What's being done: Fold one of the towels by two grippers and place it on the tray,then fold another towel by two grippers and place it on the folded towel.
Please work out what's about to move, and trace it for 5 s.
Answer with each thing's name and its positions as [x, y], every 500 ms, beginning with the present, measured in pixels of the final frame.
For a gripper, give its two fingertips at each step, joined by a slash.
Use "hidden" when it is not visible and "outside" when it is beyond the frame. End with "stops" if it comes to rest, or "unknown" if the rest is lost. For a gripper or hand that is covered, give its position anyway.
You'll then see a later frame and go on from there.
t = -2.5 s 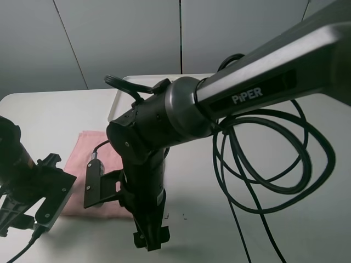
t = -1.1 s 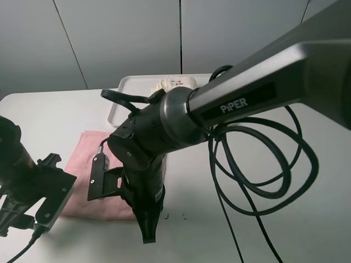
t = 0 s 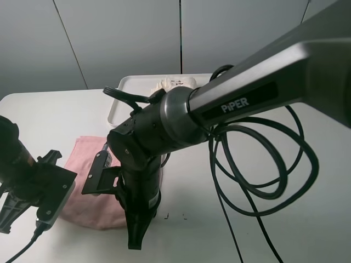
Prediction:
pink towel: [114, 180] [117, 177] [123, 169] [126, 160] [125, 156] [125, 152] [124, 149] stops
left gripper: [57, 210]/[59, 207] [61, 202]/[63, 199] [72, 180]/[73, 177] [78, 153]/[78, 150] [80, 146]/[82, 142] [82, 138]/[85, 134] [80, 132]/[87, 129] [58, 141]/[83, 142] [56, 149]/[84, 149] [55, 154]/[83, 153] [55, 154]/[83, 153]
right gripper: [139, 213]/[140, 216] [138, 200]/[139, 203] [141, 178]/[143, 180] [145, 156]/[150, 157] [149, 158]/[166, 153] [154, 159]/[182, 149] [157, 160]/[195, 146] [156, 163]/[194, 150] [156, 163]/[193, 149] [151, 159]/[189, 147] [145, 154]/[180, 146]

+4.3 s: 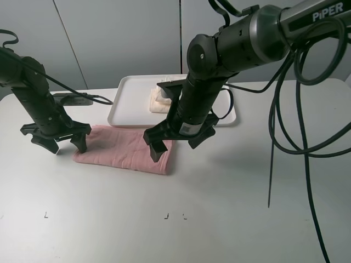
pink towel: [124, 149] [124, 149] [124, 149] [124, 149] [124, 149] [121, 149] [114, 148] [108, 148] [106, 147] [104, 147] [103, 147]
right gripper: [155, 162]/[193, 148] [145, 153]/[183, 144] [146, 156]/[177, 150] [145, 157]/[177, 151] [145, 159]/[177, 153] [140, 157]/[168, 152] [132, 152]/[151, 148] [124, 146]/[134, 144] [113, 142]/[120, 142] [101, 138]/[107, 140] [98, 143]/[103, 145]

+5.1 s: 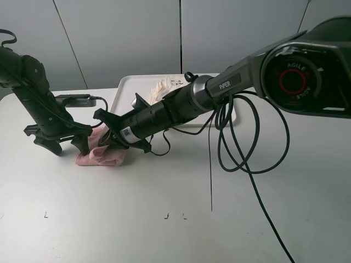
pink towel: [103, 147] [101, 147] [102, 144] [102, 142] [103, 141] [102, 141] [98, 134] [114, 103] [142, 67] [143, 61] [145, 54]
left gripper: [59, 156]/[86, 155] [51, 119]/[80, 121] [42, 104]/[72, 108] stops
right gripper: [98, 145]/[103, 147] [97, 145]/[103, 147] [85, 130]/[102, 141] [93, 127]/[114, 140] [108, 135]/[131, 147] [110, 139]/[124, 146] [111, 134]/[116, 136] [123, 97]/[128, 99] [146, 59]/[151, 61] [147, 52]/[152, 55] [149, 45]/[154, 48]

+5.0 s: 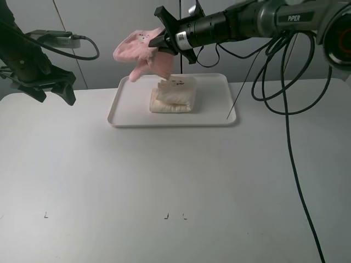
pink towel: [145, 54] [151, 70] [157, 86] [158, 97] [157, 101] stops
left gripper: [42, 102]/[72, 106] [42, 102]/[72, 106] [42, 102]/[72, 106] [31, 97]/[62, 102] [19, 91]/[53, 97] outside outside outside outside outside outside
right gripper: [149, 45]/[154, 48] [154, 58]/[168, 66] [160, 71]/[183, 84] [181, 65]/[212, 71] [201, 54]/[236, 51] outside outside outside outside outside outside

